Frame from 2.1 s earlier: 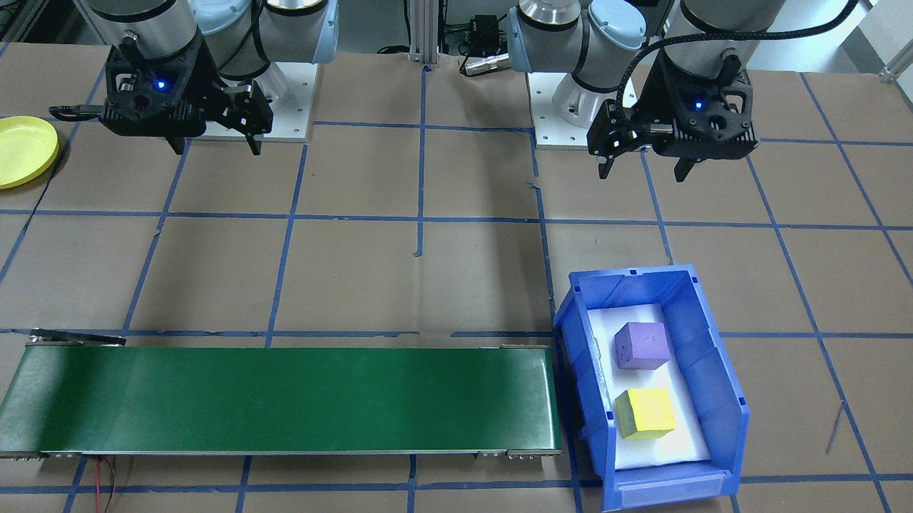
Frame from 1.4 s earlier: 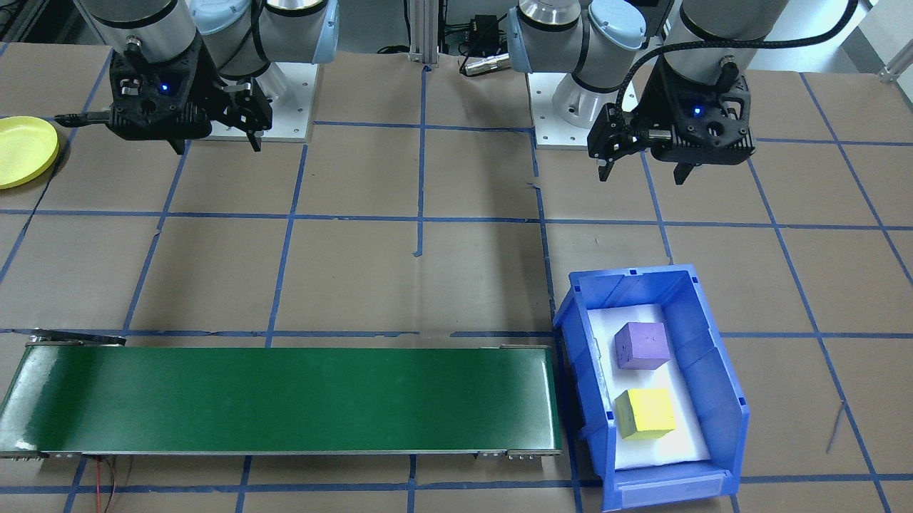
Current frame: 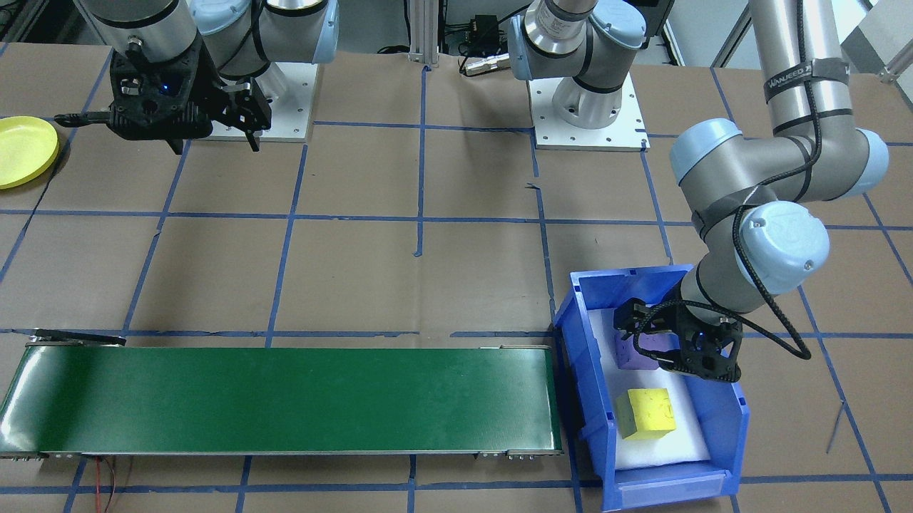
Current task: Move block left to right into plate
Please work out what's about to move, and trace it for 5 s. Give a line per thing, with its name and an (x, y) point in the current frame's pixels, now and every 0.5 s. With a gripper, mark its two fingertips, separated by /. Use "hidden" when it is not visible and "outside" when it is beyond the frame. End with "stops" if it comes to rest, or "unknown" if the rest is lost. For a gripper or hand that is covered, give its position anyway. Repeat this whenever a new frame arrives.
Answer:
purple cube: (642, 345) (642, 345) (639, 345) (598, 355) (557, 364) (516, 373) (501, 379) (486, 383) (464, 383) (443, 383) (421, 383)
left gripper: (180, 154)/(257, 151) (179, 154)/(256, 151) (178, 154)/(255, 151) (178, 154)/(255, 151) (177, 154)/(254, 151) (177, 154)/(254, 151) (179, 166)/(258, 159) (182, 185)/(262, 174) (196, 277)/(273, 263) (217, 341)/(290, 329) (244, 361)/(309, 356)
right gripper: (622, 339)/(671, 356) (625, 345)/(672, 361) (625, 351)/(670, 365) (581, 357)/(627, 369) (537, 362)/(583, 374) (494, 368)/(541, 378) (496, 365)/(544, 375) (506, 365)/(554, 376) (589, 389)/(643, 402) (631, 406)/(688, 420) (629, 409)/(684, 420)

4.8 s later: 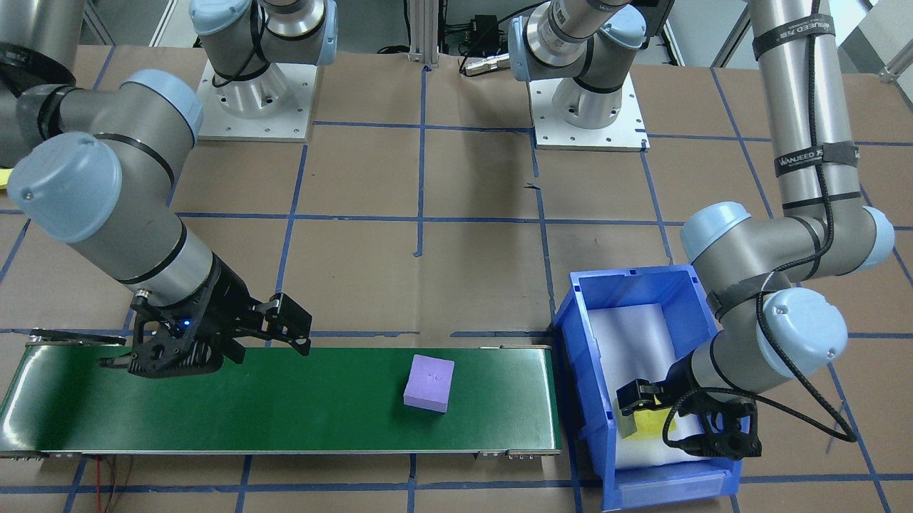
purple cube: (428, 383) (406, 383) (384, 383) (361, 384) (338, 385) (317, 387) (296, 388) hidden hidden hidden hidden
yellow cube: (645, 413) (663, 404) (674, 394) (597, 381) (527, 372) (510, 381) (494, 390) (472, 393) (448, 393) (424, 393) (401, 393)
left gripper: (238, 359)/(305, 352) (255, 364)/(316, 364) (272, 369)/(325, 376) (279, 370)/(328, 375) (285, 371)/(329, 376) (279, 377)/(325, 382) (273, 383)/(321, 388) outside outside outside outside
right gripper: (623, 413)/(679, 425) (641, 400)/(695, 411) (652, 387)/(705, 397) (574, 373)/(624, 384) (506, 361)/(553, 373) (500, 361)/(549, 373) (494, 361)/(545, 373) (515, 321)/(574, 331) (552, 260)/(622, 264) (584, 206)/(664, 206) (597, 190)/(676, 193)

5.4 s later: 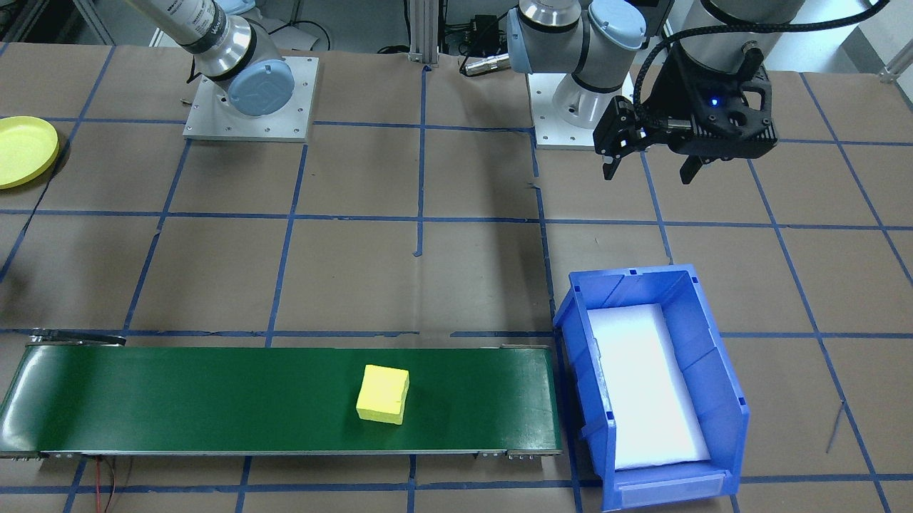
yellow cube: (382, 393) (358, 393) (334, 393) (310, 393) (287, 393) (263, 393) (221, 384) (157, 363) (94, 342) (54, 281) (24, 204)
left gripper: outside outside outside outside (178, 383)/(234, 389) (196, 387)/(241, 397) (182, 382)/(223, 393) (120, 365)/(171, 367) (58, 348)/(118, 342) outside outside

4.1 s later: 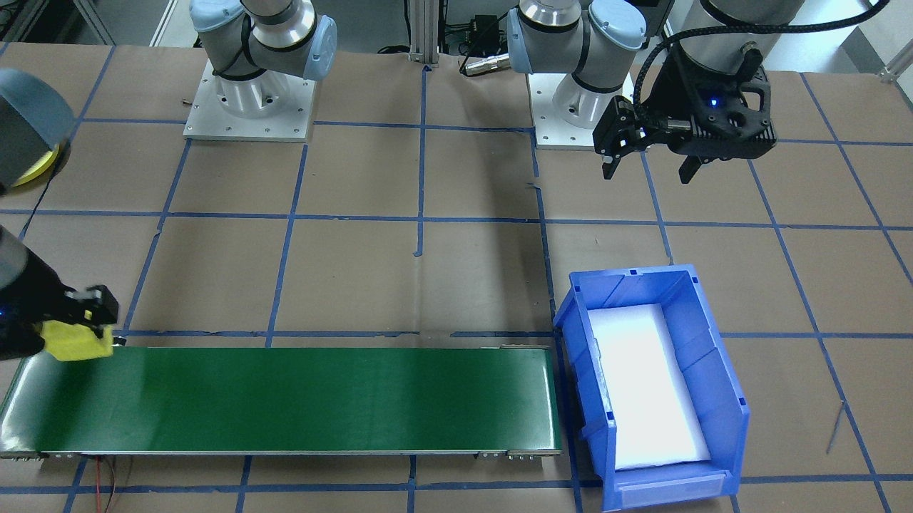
yellow cube: (76, 336) (45, 259) (15, 182) (3, 145) (9, 146) (14, 148) stops
left gripper: (40, 343)/(103, 335) outside outside outside outside outside outside outside (112, 160)/(198, 161) (163, 165)/(244, 162) (197, 168)/(275, 162)

